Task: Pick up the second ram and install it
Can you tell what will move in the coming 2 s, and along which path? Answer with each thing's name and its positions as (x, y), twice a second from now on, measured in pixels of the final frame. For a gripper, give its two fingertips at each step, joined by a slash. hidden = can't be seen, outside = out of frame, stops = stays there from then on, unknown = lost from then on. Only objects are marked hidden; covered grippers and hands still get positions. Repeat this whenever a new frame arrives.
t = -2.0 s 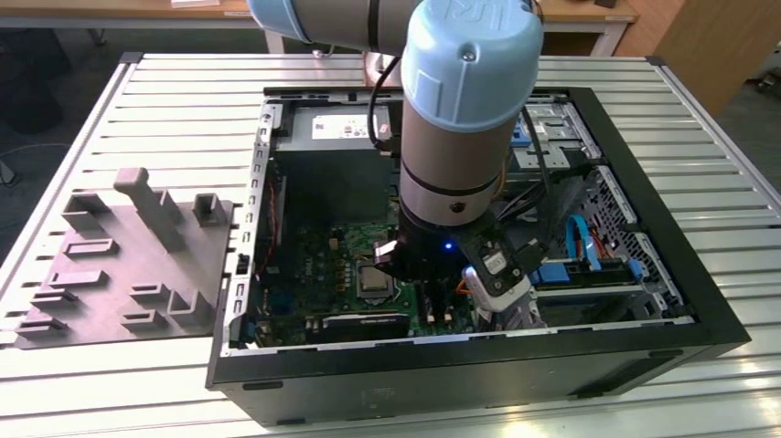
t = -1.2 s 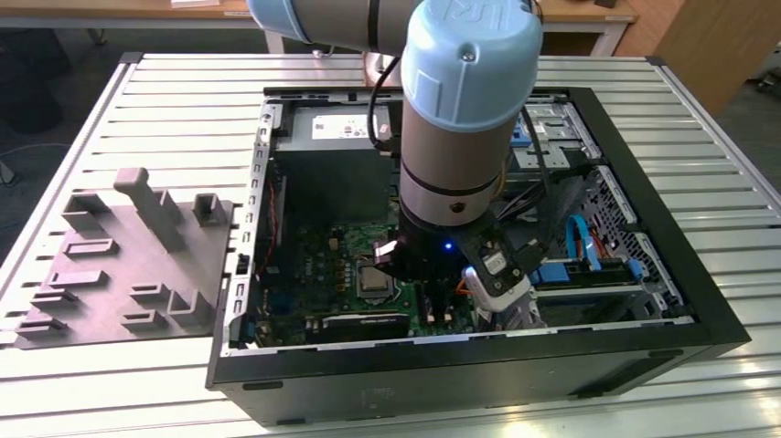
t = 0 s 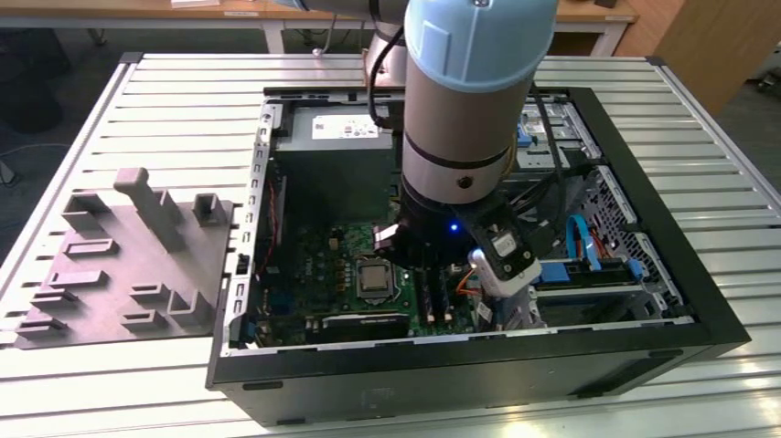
gripper: (434, 283)/(433, 283) (434, 282)/(433, 282) (432, 274)/(432, 274) (431, 266)/(431, 266) (431, 265)/(431, 265)

